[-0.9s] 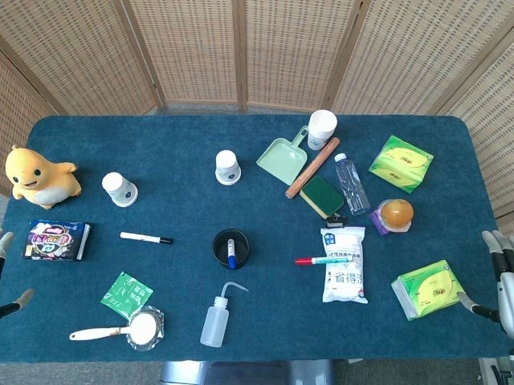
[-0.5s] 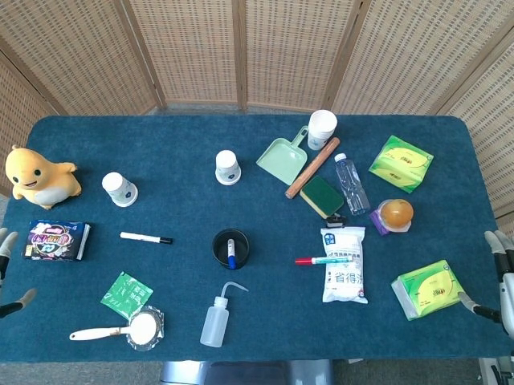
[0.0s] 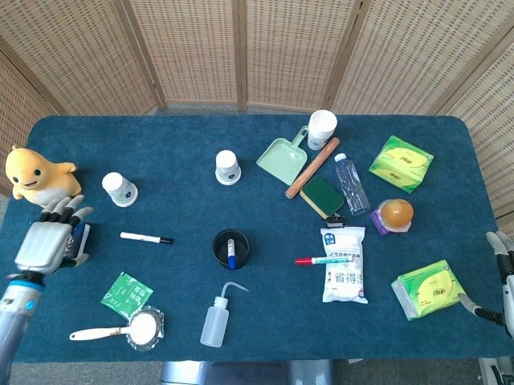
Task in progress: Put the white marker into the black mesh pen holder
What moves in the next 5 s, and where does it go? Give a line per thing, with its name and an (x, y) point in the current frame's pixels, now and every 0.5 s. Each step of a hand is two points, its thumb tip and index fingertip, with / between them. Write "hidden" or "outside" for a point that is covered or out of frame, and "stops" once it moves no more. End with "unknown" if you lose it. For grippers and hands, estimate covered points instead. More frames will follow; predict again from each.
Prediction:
white marker with black cap: (146, 237) (146, 237) (146, 237) (146, 237) (146, 237) (146, 237) (145, 237) (154, 227) (173, 216) (196, 217) (218, 219)
left robot hand: (87, 256)/(91, 210) (112, 246)/(118, 217) (126, 244)/(134, 220) (135, 244)/(144, 224) (141, 243)/(150, 227) (145, 241)/(152, 229) (145, 240)/(151, 232) (154, 230)/(160, 222) (173, 218)/(180, 213) (193, 219)/(203, 215) (215, 218)/(224, 216)
right robot hand: (460, 295)/(489, 234) (461, 297)/(490, 234) (460, 298)/(489, 235) (462, 298)/(492, 236) (466, 298)/(498, 236) (468, 297)/(502, 234) stops

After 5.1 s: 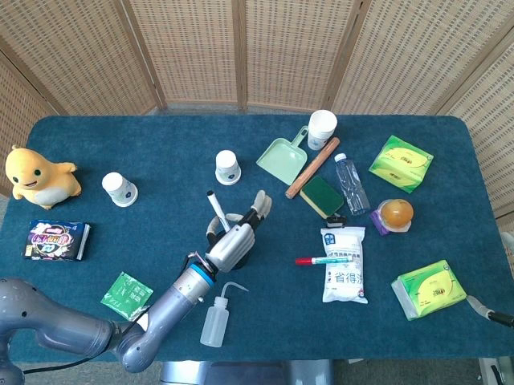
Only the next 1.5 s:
white marker with black cap: (222, 219) (232, 230) (230, 241) (229, 241)
left robot hand: (219, 218)/(228, 217) (225, 225)/(242, 219) (219, 223)/(243, 213) (204, 221)/(220, 201)

